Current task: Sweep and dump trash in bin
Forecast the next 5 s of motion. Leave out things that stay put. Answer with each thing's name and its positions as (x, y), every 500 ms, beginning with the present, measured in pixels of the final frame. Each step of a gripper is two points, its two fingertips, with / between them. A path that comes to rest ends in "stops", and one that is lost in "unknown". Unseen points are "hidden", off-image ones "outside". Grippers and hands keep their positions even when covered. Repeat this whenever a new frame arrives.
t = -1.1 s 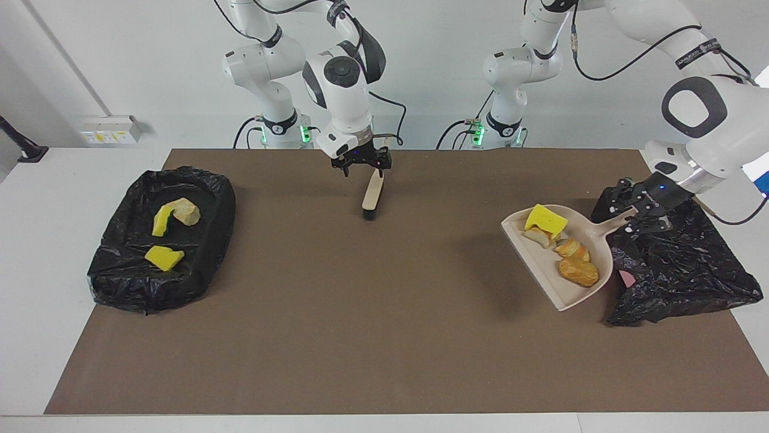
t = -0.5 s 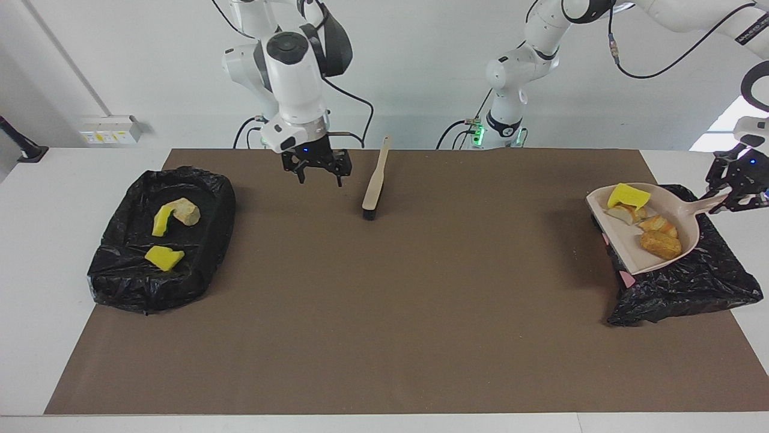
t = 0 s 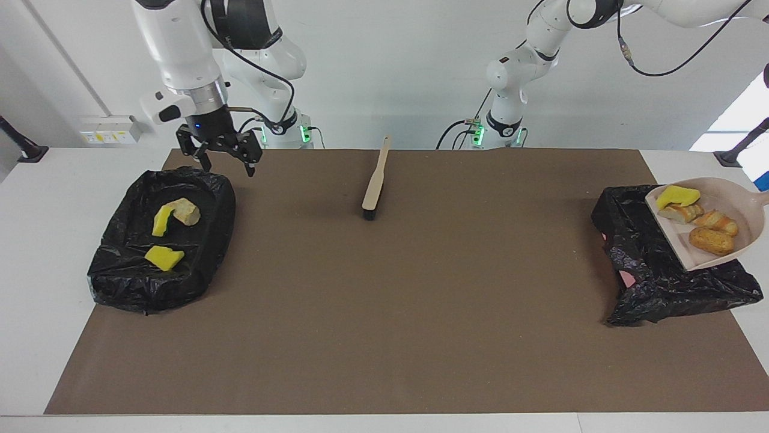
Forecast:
beige dustpan: (711, 223) (725, 228) (725, 219) (701, 223) (647, 249) (583, 270) (495, 281) (418, 283) (400, 279) (393, 278) (393, 278)
yellow and green sponge: (678, 196) (646, 213) (644, 214) hidden (643, 214) stops
striped bread roll: (681, 212) (663, 227) (661, 228) hidden (660, 229) stops
pale pastry piece: (716, 223) (687, 248) (678, 253) hidden hidden (674, 255) stops
golden brown oval bread: (711, 242) (676, 268) (671, 278) (668, 283) hidden (668, 283) stops
robot's left gripper: outside outside outside outside (687, 191)/(703, 198) (593, 211)/(607, 214) (491, 228)/(504, 229) (411, 234)/(423, 235) (388, 239)/(411, 240) (440, 240)/(475, 241) (522, 228)/(560, 232)
robot's right gripper: (207, 169)/(248, 173) (168, 142)/(211, 146) stops

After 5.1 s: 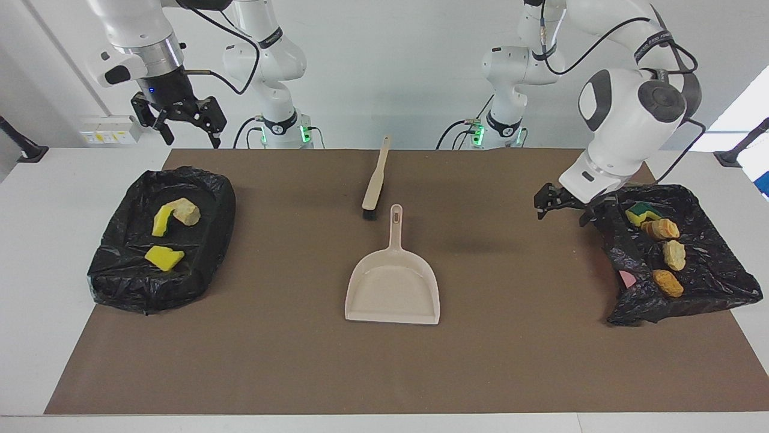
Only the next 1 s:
robot's left gripper: (540, 218)/(578, 224) (567, 175)/(607, 180) (573, 172)/(613, 177)

